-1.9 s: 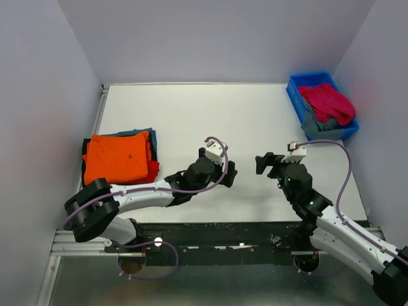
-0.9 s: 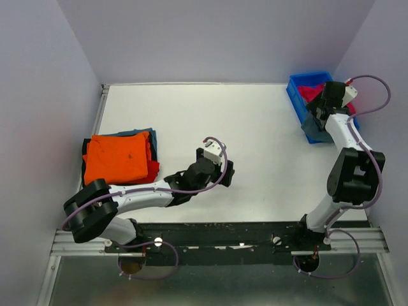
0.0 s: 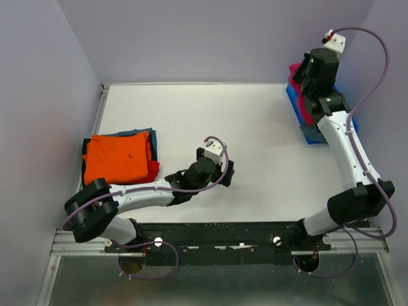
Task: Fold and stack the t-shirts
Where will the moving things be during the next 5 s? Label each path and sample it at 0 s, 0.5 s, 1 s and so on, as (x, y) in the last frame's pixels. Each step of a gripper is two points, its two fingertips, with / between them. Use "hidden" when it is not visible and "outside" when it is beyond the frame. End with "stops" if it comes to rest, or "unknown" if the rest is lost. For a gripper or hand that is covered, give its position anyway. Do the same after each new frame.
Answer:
crimson t-shirt: (309, 96) (258, 104) (226, 100) (246, 141) (251, 152) (252, 152) (243, 155) (234, 155) (230, 158) stops
robot's left gripper: (215, 162)/(233, 170) (200, 155)/(220, 160) (165, 145)/(186, 141) (180, 148)/(201, 147) (187, 143)/(204, 140) (201, 152)/(203, 152) (188, 162)/(188, 162) (201, 200)/(201, 200) (265, 208)/(280, 219) (211, 167)/(228, 168) (185, 156)/(201, 152)
robot's right gripper: (303, 66)/(303, 66) (270, 52)/(270, 52) (259, 51)/(259, 51) (272, 139)/(286, 143) (244, 166)/(254, 166) (247, 168)/(261, 170) (261, 176)/(262, 176) (261, 126)/(261, 126) (254, 75)/(270, 82) (259, 168)/(271, 171) (254, 208)/(262, 210)

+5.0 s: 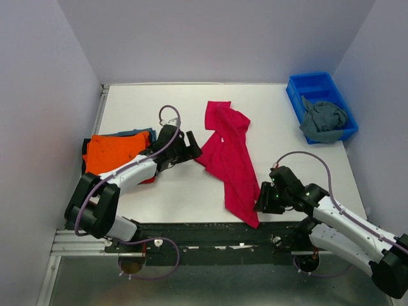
crimson t-shirt: (231, 159) (231, 159) (234, 151) (253, 142) (254, 143) (223, 138) (216, 138) (215, 138) (216, 138) (222, 132) (226, 107)
robot's left gripper: (186, 157)/(202, 152) (186, 156)/(202, 151) (186, 155)/(202, 151) (190, 163)/(205, 160) (200, 155)/(212, 151) (174, 113)/(181, 108) (162, 146)/(177, 138) (158, 167)/(169, 157) (164, 166)/(167, 163) (168, 149)/(168, 149) (143, 73)/(143, 73)
robot's right gripper: (254, 209)/(262, 211) (257, 225)/(257, 225) (263, 158)/(263, 158) (325, 84)/(325, 84) (313, 103)/(313, 103) (302, 130)/(302, 130) (296, 149)/(296, 149) (298, 154)/(298, 154) (298, 153)/(298, 153) (294, 146)/(294, 146) (328, 73)/(328, 73)

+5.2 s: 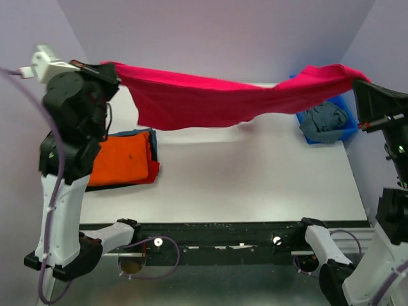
crimson t-shirt: (226, 97) (237, 135) (243, 60) (231, 95) (233, 136) (234, 134) (234, 129) (234, 126) stops
robot's left gripper: (113, 63)/(113, 63) (158, 58)/(158, 58) (143, 17)/(143, 17) (157, 114)/(157, 114) (160, 162)/(160, 162) (162, 150)/(162, 150) (162, 136)/(162, 136) (162, 133)/(162, 133) (164, 129)/(164, 129) (155, 135)/(167, 120) (156, 161)/(165, 148)
robot's right gripper: (356, 76)/(356, 76) (321, 39)/(321, 39) (351, 9)/(351, 9) (303, 113)/(303, 113) (303, 164)/(303, 164) (299, 148)/(299, 148) (291, 127)/(291, 127) (293, 115)/(293, 115) (293, 115)/(293, 115) (288, 120)/(295, 128) (299, 156)/(302, 162)

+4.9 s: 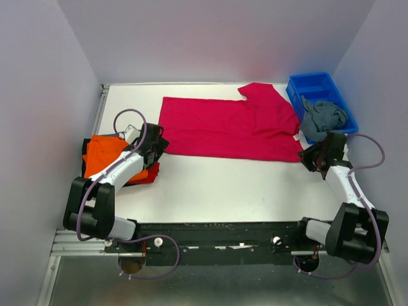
crimson t-shirt: (234, 126) (234, 126) (235, 126) (236, 127) (236, 127) (237, 127) (244, 129) (235, 110) (233, 56) (228, 118) (231, 145)
robot's left gripper: (155, 158)/(165, 144) (158, 160)/(167, 147) (162, 161)/(170, 148) (168, 158)/(173, 147) (161, 154)/(162, 153) (157, 143)/(157, 143) (141, 125)/(141, 125) (123, 63)/(123, 63) (130, 42)/(130, 42) (146, 131)/(146, 131) (146, 166)/(146, 166)
robot's right gripper: (299, 154)/(302, 160) (296, 159)/(299, 164) (303, 159)/(303, 159) (305, 159)/(305, 159) (305, 159)/(305, 159) (307, 145)/(307, 145) (324, 124)/(324, 124) (333, 69)/(333, 69) (329, 26)/(329, 26) (301, 122)/(301, 122) (299, 174)/(299, 174)

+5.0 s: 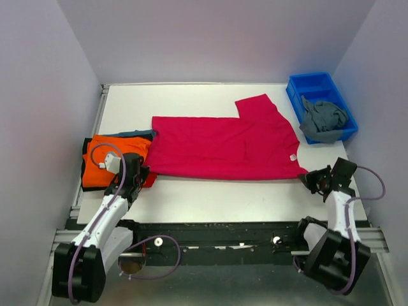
crimson t-shirt: (231, 145) (234, 151) stops
robot's left gripper: (146, 167)/(146, 167) (148, 182)/(156, 171) (138, 156)/(152, 143) (151, 130)/(163, 122) (148, 120)/(159, 113) (151, 119)/(161, 112) (150, 119)/(160, 112) (151, 120)/(160, 112) (152, 119)/(161, 112) (155, 119)/(163, 114) (159, 120)/(162, 118)
robot's right gripper: (300, 176)/(300, 176) (306, 181)/(309, 191) (302, 145)/(310, 153) (279, 126)/(287, 131) (272, 97)/(280, 101) (273, 105)/(282, 109) (276, 113)/(284, 117) (279, 117)/(279, 118) (281, 118)/(281, 118) (285, 115)/(285, 115) (285, 114)/(285, 114)

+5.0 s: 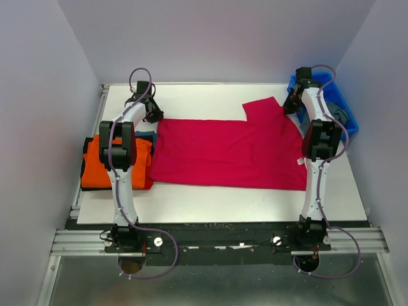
robot's left gripper: (159, 120)/(162, 118) (162, 110)/(162, 110) (165, 113)/(165, 113) (162, 107)/(162, 107) (159, 111)/(159, 111) (154, 115)/(154, 115) (157, 132)/(157, 132) (143, 137)/(159, 128) (188, 122)/(202, 118) (225, 125)/(238, 123) (228, 130)/(240, 127)
robot's right gripper: (285, 114)/(285, 114) (290, 107)/(290, 107) (289, 110)/(289, 110) (290, 115)/(290, 115) (294, 118)/(294, 118) (297, 126)/(297, 126) (292, 155)/(292, 155) (295, 148)/(303, 155) (287, 132)/(296, 137) (293, 135)/(301, 139) (293, 139)/(297, 141)

